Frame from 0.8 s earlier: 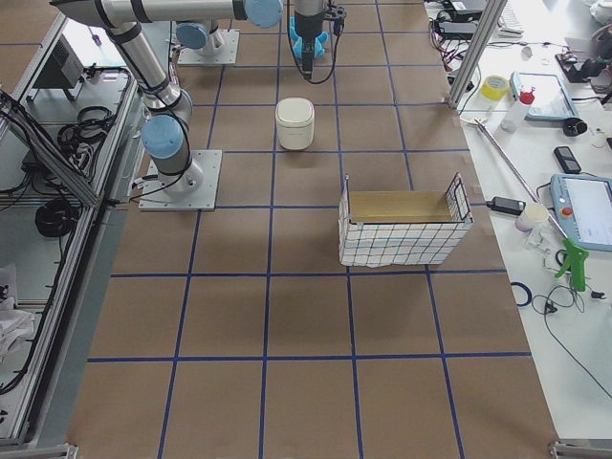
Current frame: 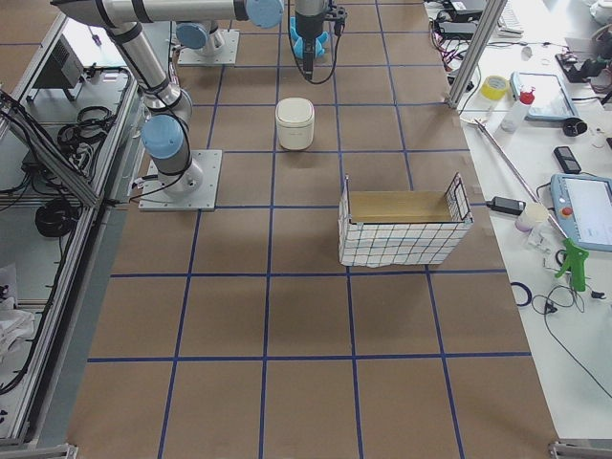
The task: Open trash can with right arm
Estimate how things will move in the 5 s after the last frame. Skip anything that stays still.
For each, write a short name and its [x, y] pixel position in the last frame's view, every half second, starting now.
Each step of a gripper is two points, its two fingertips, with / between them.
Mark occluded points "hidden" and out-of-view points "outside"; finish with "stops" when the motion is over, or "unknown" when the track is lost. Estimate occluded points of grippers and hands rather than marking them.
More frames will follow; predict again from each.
black robot gripper: [308, 79]/[308, 77] [308, 80]/[308, 77] [307, 81]/[307, 78] [307, 81]/[307, 78] [307, 81]/[307, 78] [307, 81]/[307, 78] [307, 82]/[307, 79] [306, 83]/[306, 80] [302, 89]/[302, 86] [302, 100]/[302, 97] [301, 111]/[301, 108]

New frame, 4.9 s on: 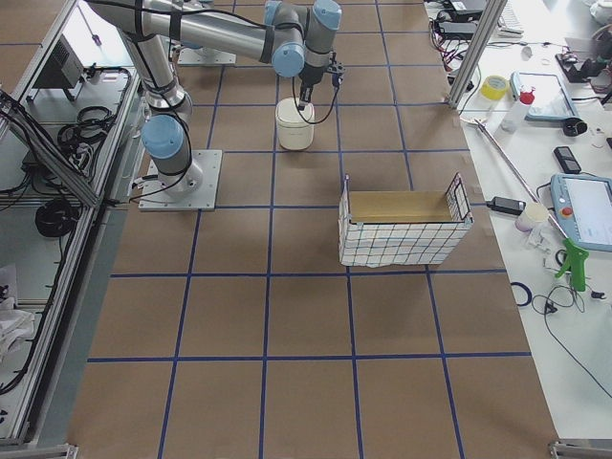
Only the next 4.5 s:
black robot gripper: [301, 110]/[301, 107] [299, 115]/[299, 112] [298, 117]/[298, 114] [298, 118]/[298, 115] [306, 108]/[306, 105] [317, 93]/[317, 90] [315, 85]/[315, 82] stops

